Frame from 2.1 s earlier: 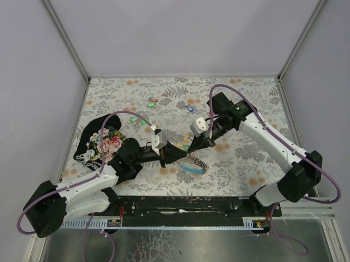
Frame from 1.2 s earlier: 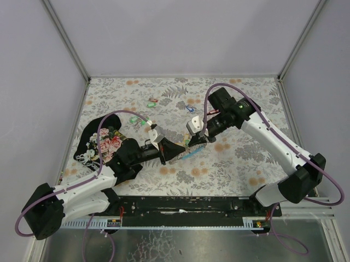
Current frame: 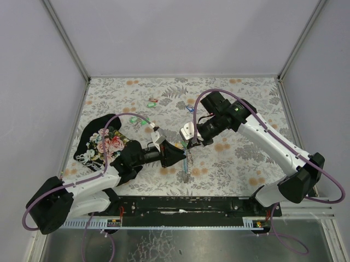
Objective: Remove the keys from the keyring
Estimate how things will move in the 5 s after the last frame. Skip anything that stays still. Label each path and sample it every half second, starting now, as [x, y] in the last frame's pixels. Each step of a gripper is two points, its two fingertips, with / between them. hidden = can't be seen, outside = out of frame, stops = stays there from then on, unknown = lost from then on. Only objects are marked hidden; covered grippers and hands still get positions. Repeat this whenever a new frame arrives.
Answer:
robot's left gripper: [185, 151]/[186, 155] [185, 147]/[187, 152] [185, 147]/[187, 152] [185, 151]/[185, 151] [183, 151]/[183, 151] [180, 152]/[181, 152] [179, 149]/[180, 152] [178, 150]/[180, 155] [182, 148]/[184, 154] [183, 147]/[184, 152] [184, 147]/[185, 149]

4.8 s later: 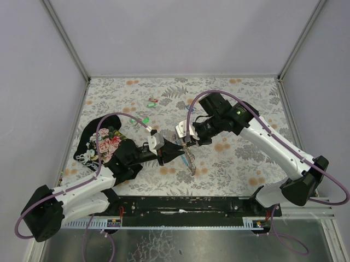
large metal keyring with blue handle: [185, 156] [186, 157] [186, 158] [186, 157] [186, 157] [181, 159] [178, 160] [182, 158] stops

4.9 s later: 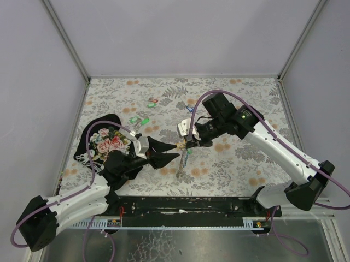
large metal keyring with blue handle: [183, 158] [186, 160] [185, 159] [186, 160] [187, 160] [186, 161] [183, 160] [182, 156] [179, 152] [183, 156] [193, 155]
key with green tag: [189, 151] [189, 151] [189, 151] [190, 151] [190, 151] [191, 151] [190, 152] hidden hidden hidden [253, 142]
robot's left gripper: [177, 146]/[179, 152] [182, 146]/[183, 150] [183, 148]/[184, 152] [184, 149]/[184, 152] [184, 150]/[185, 152] [182, 149]/[182, 150] [179, 147]/[179, 147] [177, 144]/[177, 144] [174, 140]/[174, 141] [179, 143]/[179, 144] [188, 140]/[188, 140]
robot's right gripper: [186, 147]/[186, 147] [187, 148]/[187, 148] [187, 149]/[187, 149] [187, 149]/[187, 149] [187, 149]/[187, 149] [187, 149]/[187, 149] [185, 154]/[185, 154] [185, 154]/[185, 154] [198, 142]/[198, 142] [229, 131]/[229, 131] [252, 137]/[252, 137]

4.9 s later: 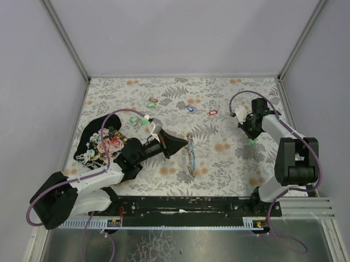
large metal keyring with blue handle: [191, 156] [204, 153] [222, 153] [226, 147] [219, 144] stops
robot's left gripper: [187, 140]/[187, 140] [200, 138]/[201, 138] [220, 138]/[220, 138] [216, 129]/[217, 129] [196, 121]/[204, 122] [152, 96]/[171, 101] [113, 98]/[130, 106] [118, 101]/[136, 109] [121, 102]/[139, 110] [122, 104]/[140, 112] [126, 105]/[143, 115]
robot's right gripper: [250, 137]/[250, 137] [255, 136]/[257, 135] [251, 127]/[264, 119] [248, 123]/[261, 115] [245, 124]/[257, 114] [253, 93]/[273, 82] [261, 77]/[283, 71] [261, 78]/[282, 75] [261, 79]/[282, 76] [260, 79]/[281, 76] [256, 82]/[276, 78]

